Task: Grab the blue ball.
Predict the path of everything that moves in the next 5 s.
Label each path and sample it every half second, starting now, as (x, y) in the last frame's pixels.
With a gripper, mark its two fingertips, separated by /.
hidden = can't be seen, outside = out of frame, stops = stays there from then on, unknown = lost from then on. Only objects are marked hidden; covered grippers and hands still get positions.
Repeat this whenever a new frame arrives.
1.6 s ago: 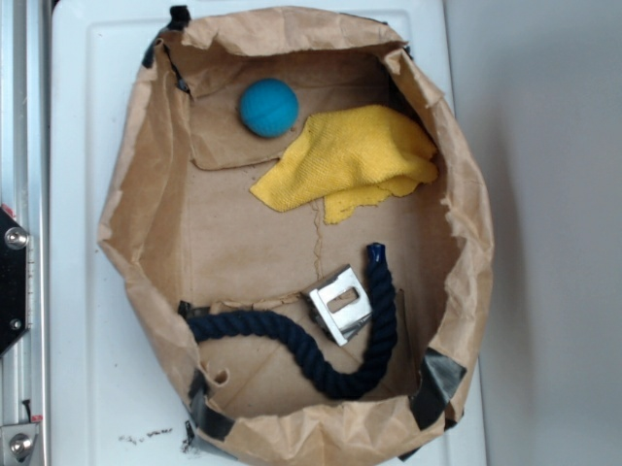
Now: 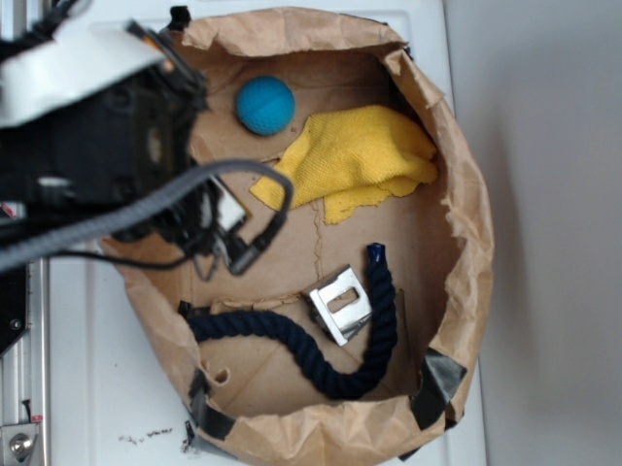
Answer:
black robot gripper: (160, 199)/(102, 121) (177, 221)/(118, 143) (192, 226)/(130, 148) (242, 214)/(180, 138) (296, 199)/(238, 126) (294, 173)/(238, 102) (292, 148)/(238, 78) (291, 137)/(238, 72) (290, 134)/(240, 73) (289, 132)/(242, 76) (287, 136)/(250, 89)

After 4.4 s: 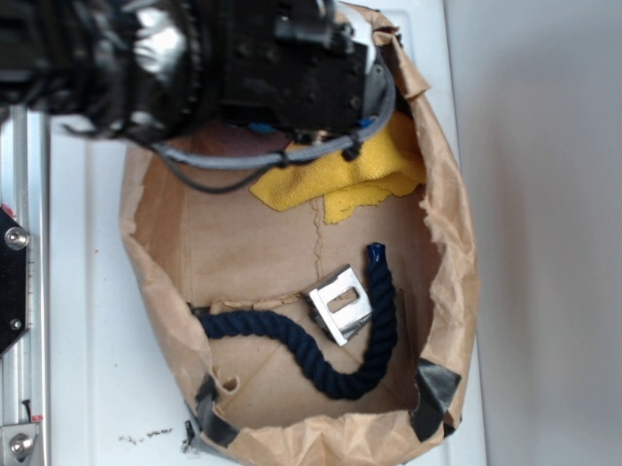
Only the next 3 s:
blue ball: (265, 104) hidden hidden hidden hidden (180, 200) (210, 198)
black robot gripper: (290, 131)/(241, 74) (287, 135)/(248, 87) (295, 147)/(259, 100) (289, 160)/(251, 114) (274, 180)/(235, 133) (213, 217)/(172, 169) (231, 223)/(189, 173)

